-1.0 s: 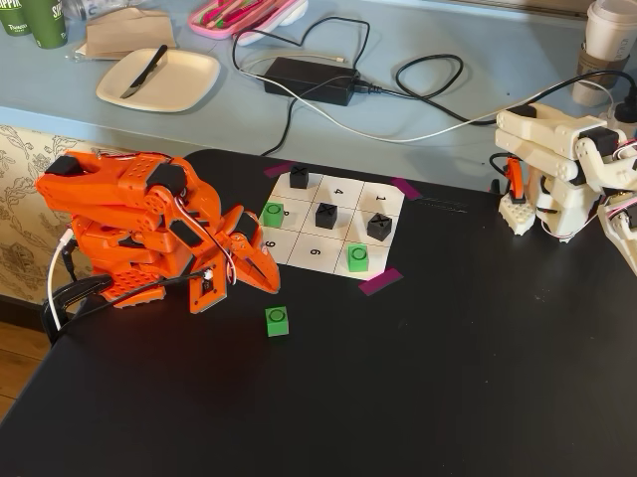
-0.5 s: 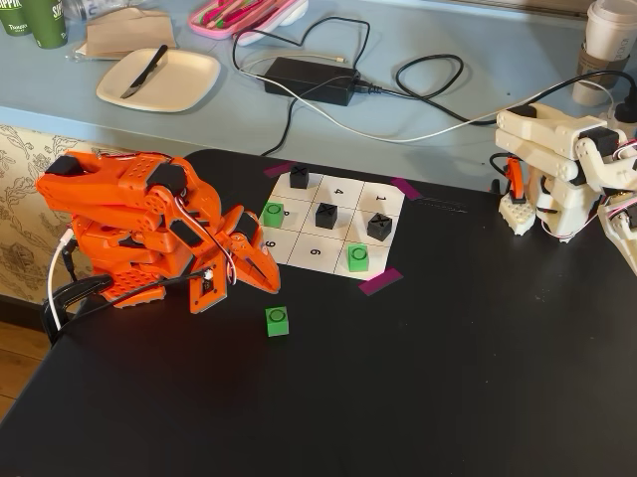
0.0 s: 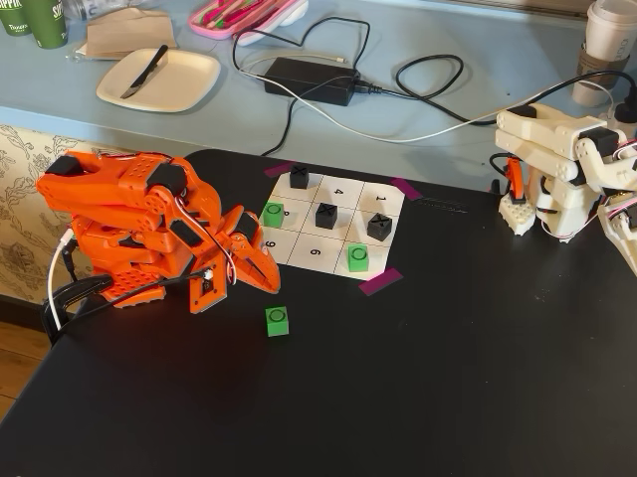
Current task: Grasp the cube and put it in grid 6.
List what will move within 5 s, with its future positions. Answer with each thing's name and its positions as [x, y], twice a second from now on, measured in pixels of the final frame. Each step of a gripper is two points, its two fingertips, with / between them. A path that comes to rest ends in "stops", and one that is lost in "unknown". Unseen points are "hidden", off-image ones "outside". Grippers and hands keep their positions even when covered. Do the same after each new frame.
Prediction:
green cube with circle mark: [277, 321] [277, 321] [277, 321] [277, 321] [277, 321] [277, 321] [277, 321] hidden [277, 321] [281, 301] [300, 223]
orange robot gripper: [275, 293]/[279, 288] [274, 294]/[278, 289] [274, 271]/[281, 266] [273, 265]/[286, 259] [271, 271]/[294, 263] [267, 279]/[299, 271] [259, 300]/[297, 292] [260, 316]/[302, 308] [266, 325]/[301, 317] [269, 305]/[292, 299] [290, 230]/[310, 220]

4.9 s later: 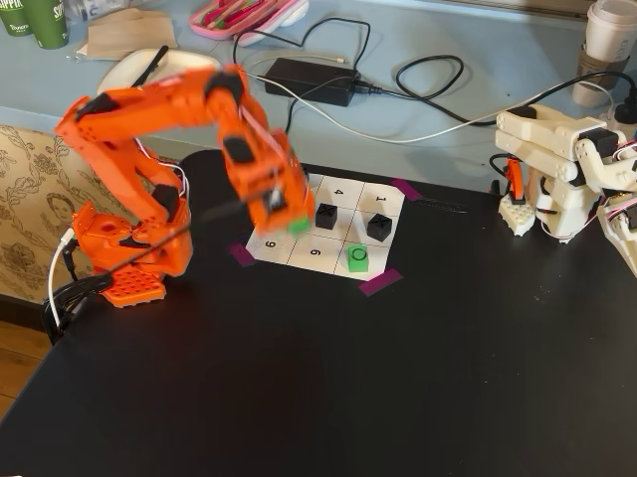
green cube with circle mark: [298, 221] [308, 233] [311, 240] [311, 245] stops
orange robot gripper: [288, 228]/[309, 218] [297, 239]/[318, 228] [300, 238]/[321, 225] [298, 228]/[321, 213] [293, 231]/[315, 216] [283, 254]/[299, 243] [274, 276]/[282, 269] [267, 293]/[272, 288] stops

